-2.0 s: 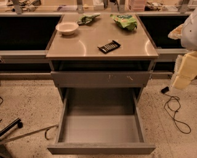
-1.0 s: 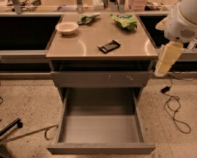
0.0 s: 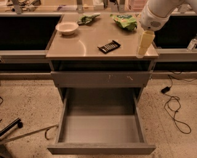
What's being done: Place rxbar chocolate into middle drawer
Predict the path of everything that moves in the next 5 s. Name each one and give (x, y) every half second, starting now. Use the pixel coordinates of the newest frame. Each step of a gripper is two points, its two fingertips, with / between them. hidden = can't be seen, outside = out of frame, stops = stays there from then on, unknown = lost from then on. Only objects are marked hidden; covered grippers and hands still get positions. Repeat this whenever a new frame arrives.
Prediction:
robot gripper: (139, 57)/(135, 19) (133, 52)/(127, 17) (126, 48)/(119, 14) (120, 44)/(113, 11) (118, 46)/(111, 14) (115, 49)/(108, 18) (112, 51)/(105, 22) (111, 53)/(104, 25) (110, 55)/(104, 27) (110, 57)/(104, 30) (110, 58)/(104, 32)

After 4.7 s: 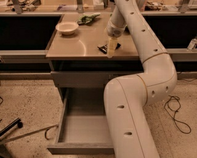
black rxbar chocolate bar: (109, 47) (109, 47) (109, 47) (109, 47) (110, 49) (110, 49) (110, 49) (109, 49) (110, 48) (114, 46) (114, 51)
robot gripper: (110, 57)/(104, 31) (110, 58)/(105, 33) (109, 58)/(105, 37) (108, 57)/(104, 43) (108, 57)/(105, 46) (108, 57)/(105, 47) (107, 56)/(104, 46) (106, 55)/(104, 45) (106, 54)/(104, 45) (108, 49)/(107, 41) (108, 54)/(106, 46)

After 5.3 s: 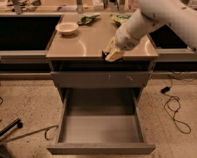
black rxbar chocolate bar: (113, 57) (112, 70) (110, 79) (106, 96) (104, 101) (102, 108) (100, 122) (98, 124) (98, 122) (98, 122) (97, 124)
robot gripper: (106, 60)/(104, 52) (105, 73)/(104, 66) (104, 81)/(103, 75) (100, 100)/(100, 93) (98, 106)/(98, 99) (96, 112)/(97, 106) (94, 126)/(95, 119) (92, 127)/(94, 121) (91, 125)/(93, 119) (91, 125)/(93, 119) (91, 131)/(96, 114)

